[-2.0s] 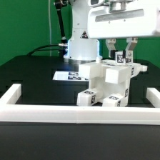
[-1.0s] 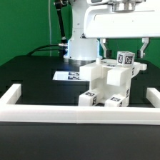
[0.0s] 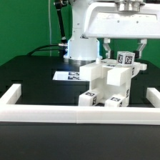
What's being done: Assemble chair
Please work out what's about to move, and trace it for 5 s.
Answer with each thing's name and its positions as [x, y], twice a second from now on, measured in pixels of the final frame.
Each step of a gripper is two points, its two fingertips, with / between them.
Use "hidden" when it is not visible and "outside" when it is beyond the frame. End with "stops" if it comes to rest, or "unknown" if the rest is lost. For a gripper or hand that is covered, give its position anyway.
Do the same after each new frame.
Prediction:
gripper: [113, 58]/[134, 58] [118, 58]/[129, 58] [118, 58]/[130, 58] [119, 58]/[130, 58] [120, 58]/[130, 58] [122, 58]/[130, 58] [118, 59]/[140, 59] [115, 59]/[142, 59] [114, 58]/[141, 58] [118, 58]/[134, 58] [120, 58]/[132, 58]

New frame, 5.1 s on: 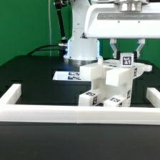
white chair assembly: [112, 83] [112, 83] [113, 83] [114, 83] [114, 82] [115, 82] [120, 80] [122, 79] [122, 79] [121, 79] [119, 81]
white cube nut with markers: [127, 60] [126, 60] [127, 60] [128, 60] [130, 60] [132, 60] [137, 59] [141, 59] [141, 59] [140, 58] [136, 58]
gripper: [120, 58]/[133, 58] [121, 58]/[133, 58] [122, 58]/[133, 58] [124, 58]/[133, 58] [127, 58]/[133, 58] [124, 58]/[137, 58] [121, 58]/[144, 57] [122, 55]/[147, 54] [119, 52]/[143, 51] [112, 57]/[135, 57] [107, 61]/[131, 62]

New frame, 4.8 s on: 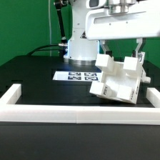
white chair assembly: [120, 79] [118, 82] stops
white cube nut with markers: [139, 58] [135, 59] stops
gripper: [110, 58]/[134, 58] [106, 64]/[131, 65] [109, 63]/[135, 63] [119, 55]/[146, 54] [117, 55]/[145, 54] [113, 54]/[141, 53] [123, 57]/[152, 55] [123, 58]/[151, 57] [123, 60]/[150, 59] [129, 60]/[141, 60] [130, 60]/[141, 60]

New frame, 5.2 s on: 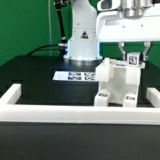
white chair assembly: [118, 83] [119, 83] [119, 82] [119, 82] [120, 83] [120, 83] [120, 83] [120, 83] [120, 83] [120, 83] [122, 84]
gripper: [130, 60]/[141, 60] [131, 60]/[141, 61] [133, 60]/[140, 61] [134, 60]/[139, 61] [131, 59]/[145, 62] [127, 60]/[148, 62] [122, 59]/[149, 59] [125, 59]/[147, 59] [130, 59]/[142, 59] [130, 59]/[142, 60] [132, 59]/[142, 60]

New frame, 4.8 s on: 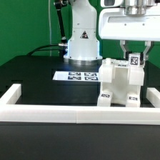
white chair assembly: [121, 84] [123, 84] [125, 84] [127, 84] [128, 84] [128, 84] [128, 84] [128, 84] [126, 84] [127, 84] [128, 84]
white cube nut with markers: [136, 60] [139, 60] [141, 60] [144, 60] stops
gripper: [131, 59]/[142, 60] [133, 59]/[142, 60] [136, 59]/[142, 60] [140, 59]/[142, 60] [139, 58]/[146, 62] [134, 58]/[155, 62] [131, 59]/[157, 61] [132, 59]/[154, 60] [136, 59]/[149, 60] [137, 59]/[149, 60] [138, 59]/[148, 60]

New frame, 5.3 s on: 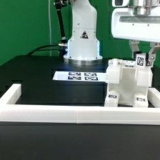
white chair assembly: [128, 84] [130, 84] [132, 84] [134, 83] [134, 83] [132, 84] stops
white cube nut with markers: [144, 61] [147, 61] [150, 61] [152, 62] [152, 62] [150, 62] stops
gripper: [139, 59]/[148, 61] [142, 59]/[148, 61] [146, 59]/[149, 61] [150, 59]/[150, 61] [154, 59]/[152, 61] [155, 59]/[153, 61] [150, 55]/[154, 58] [149, 54]/[154, 57] [141, 52]/[159, 53] [141, 52]/[159, 54] [126, 48]/[150, 47]

